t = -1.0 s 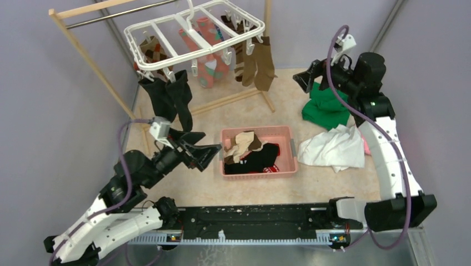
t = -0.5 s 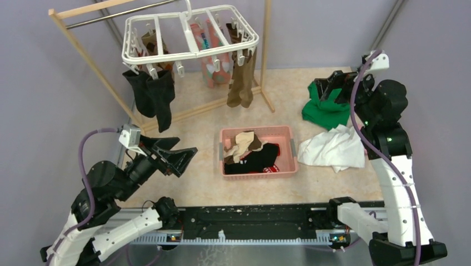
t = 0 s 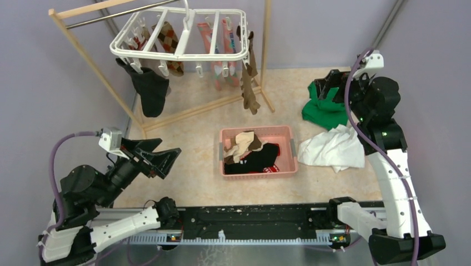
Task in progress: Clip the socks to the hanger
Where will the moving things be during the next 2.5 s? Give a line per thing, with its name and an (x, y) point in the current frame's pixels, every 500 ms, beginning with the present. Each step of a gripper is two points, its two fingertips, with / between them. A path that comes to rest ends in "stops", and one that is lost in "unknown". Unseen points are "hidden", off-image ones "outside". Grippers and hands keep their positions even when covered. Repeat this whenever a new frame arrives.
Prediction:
pair of black socks: (149, 87) (141, 79) (136, 69) (138, 69) (137, 73) (143, 82)
pair of plain brown socks: (249, 85) (239, 96) (227, 99) (220, 104) (229, 95) (236, 92)
pair of brown striped socks: (248, 55) (250, 69) (248, 76) (246, 79) (250, 74) (250, 68)
pair of pink patterned socks: (219, 54) (227, 55) stops
brown argyle socks: (171, 48) (180, 46) (189, 40) (191, 41) (187, 42) (181, 46)
taupe socks with red-striped cuffs: (149, 60) (156, 57) (160, 48) (162, 49) (159, 50) (158, 59)
robot's left gripper: (161, 139)/(179, 148) (168, 142)/(188, 153) (167, 135)/(189, 145) (178, 128)/(202, 143) (244, 108)/(263, 130) (229, 129)/(246, 145)
robot's right gripper: (316, 80)/(341, 78) (313, 81)/(338, 79) (311, 80)/(335, 79) stops

